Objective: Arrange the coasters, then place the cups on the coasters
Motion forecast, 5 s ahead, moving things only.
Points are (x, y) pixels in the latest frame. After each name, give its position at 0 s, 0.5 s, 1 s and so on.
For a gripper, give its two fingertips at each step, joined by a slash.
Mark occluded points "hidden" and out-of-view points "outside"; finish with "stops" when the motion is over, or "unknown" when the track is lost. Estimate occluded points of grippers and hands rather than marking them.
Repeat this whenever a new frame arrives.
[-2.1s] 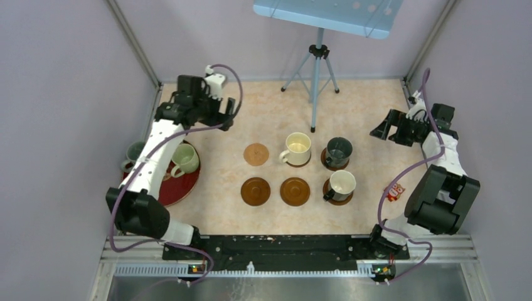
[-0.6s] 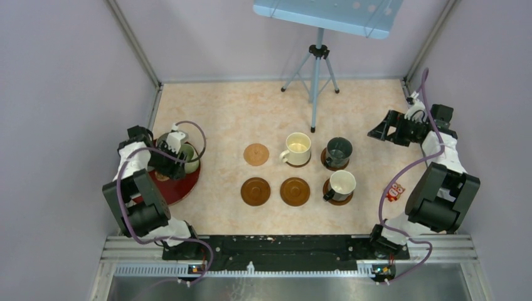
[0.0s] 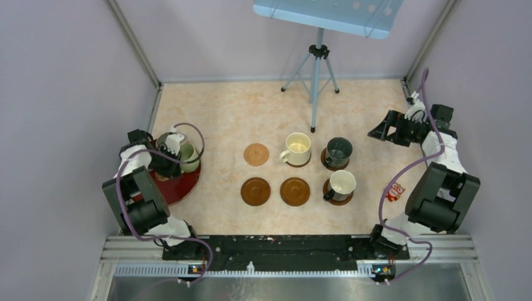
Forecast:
light green mug: (185, 158) (188, 146) (225, 124) (276, 142) (292, 173) (297, 185) stops
robot's left gripper: (180, 173)/(181, 174) (182, 161)/(184, 162) (222, 131)/(224, 133) (270, 156)/(272, 158) (279, 187)/(281, 189) (284, 197)/(286, 199) (284, 201)/(286, 203) (280, 198)/(290, 211) (269, 187)/(282, 206) (260, 161)/(273, 176) (211, 131)/(229, 140)
robot's right gripper: (369, 133)/(385, 138) (370, 133)/(387, 137) (370, 133)/(387, 137) (370, 136)/(387, 141) (371, 137)/(389, 142) (372, 138)/(391, 142) (373, 138)/(391, 142) (372, 138)/(391, 142) (372, 139)/(390, 143) (371, 139)/(389, 143) (364, 122)/(382, 123)

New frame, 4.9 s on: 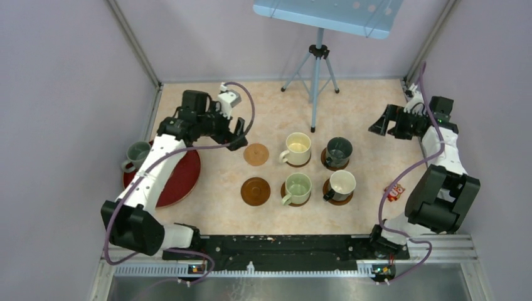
striped grey mug: hidden (169, 146) (169, 146) (169, 146) (169, 146) (169, 146) (169, 146) (170, 146) (170, 146) (171, 146) (169, 127)
robot's left gripper: (230, 131)/(247, 142) (168, 143)/(189, 150) (158, 152)/(176, 163) (157, 154)/(174, 165) (157, 155)/(173, 166) (157, 155)/(173, 167) (161, 159)/(172, 167) (161, 160)/(170, 164) (163, 161)/(171, 163) (165, 162)/(169, 162) (164, 146)/(167, 146)
robot's right gripper: (369, 129)/(387, 131) (358, 123)/(376, 123) (357, 130)/(373, 130) (356, 130)/(373, 131) (356, 131)/(373, 132) (356, 133)/(372, 133) stops

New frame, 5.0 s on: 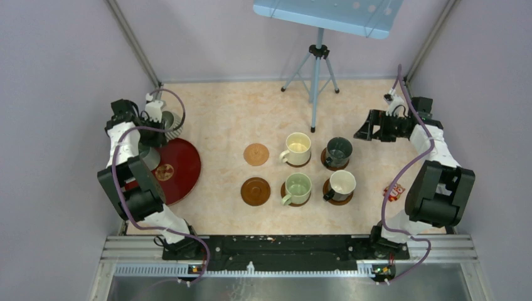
striped grey mug: (169, 126) (215, 117) (247, 138) (251, 146) (255, 150) stops
robot's left gripper: (164, 143)/(167, 143) (200, 127)/(203, 129) (236, 153)/(238, 155) (238, 159)/(241, 161) (243, 162)/(245, 164) (246, 165)/(248, 167) (245, 165)/(248, 167) (242, 162)/(252, 170) (242, 166)/(252, 173) (226, 150)/(242, 163) (171, 145)/(188, 159)

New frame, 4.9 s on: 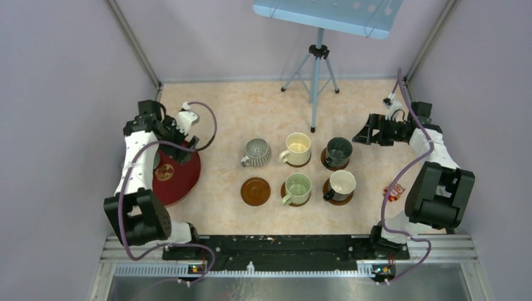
plain grey-blue mug: (140, 156) (143, 158) (145, 159) (146, 159) (148, 159) (159, 158) (176, 157) (183, 156) (182, 154) (182, 153) (185, 150)
robot's left gripper: (172, 145)/(189, 159) (134, 158)/(150, 172) (125, 159)/(140, 174) (125, 163)/(137, 175) (132, 166)/(138, 171) (140, 168)/(143, 170) (164, 168)/(166, 170) (171, 169)/(178, 174) (174, 169)/(178, 171) (174, 167)/(177, 169) (174, 160)/(177, 161)

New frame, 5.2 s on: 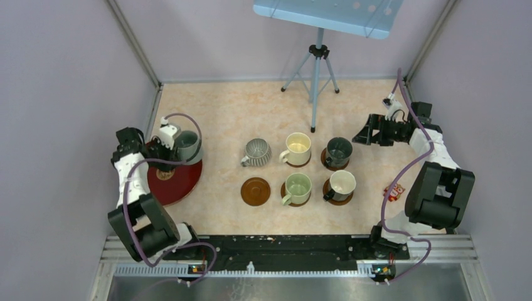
plain grey-blue mug: (187, 149) (214, 158) (233, 170) (250, 183) (253, 184) stops
robot's left gripper: (178, 160)/(181, 162) (205, 169)/(207, 171) (227, 174)/(229, 177) (240, 189)/(241, 192) (240, 190)/(241, 193) (239, 188)/(241, 195) (238, 192)/(240, 196) (237, 189)/(239, 199) (234, 195)/(235, 199) stops

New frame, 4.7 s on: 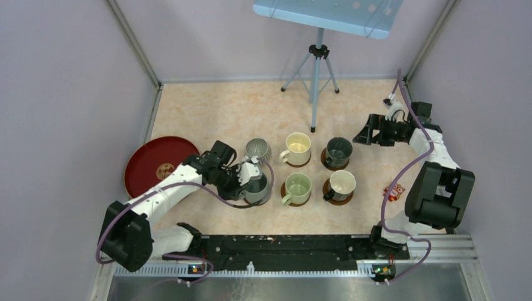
round dark red tray: (163, 170) (163, 170) (163, 170) (163, 170) (163, 170) (163, 170) (163, 170) (164, 170) (173, 175) (177, 177) (181, 180)
robot's left gripper: (236, 195)/(237, 199) (236, 196)/(237, 200) (233, 197)/(235, 204) (234, 199)/(235, 210) (233, 197)/(236, 211) (226, 157)/(236, 172) (184, 167)/(194, 171) (189, 175)/(196, 181) (202, 180)/(208, 187) (206, 172)/(219, 183) (182, 113)/(199, 118)
robot's right gripper: (354, 140)/(370, 141) (354, 140)/(370, 141) (354, 140)/(370, 141) (354, 140)/(370, 141) (354, 140)/(370, 141) (354, 141)/(370, 142) (355, 140)/(371, 141) (355, 140)/(371, 141) (355, 141)/(371, 141) (356, 140)/(372, 140) (377, 119)/(397, 117)

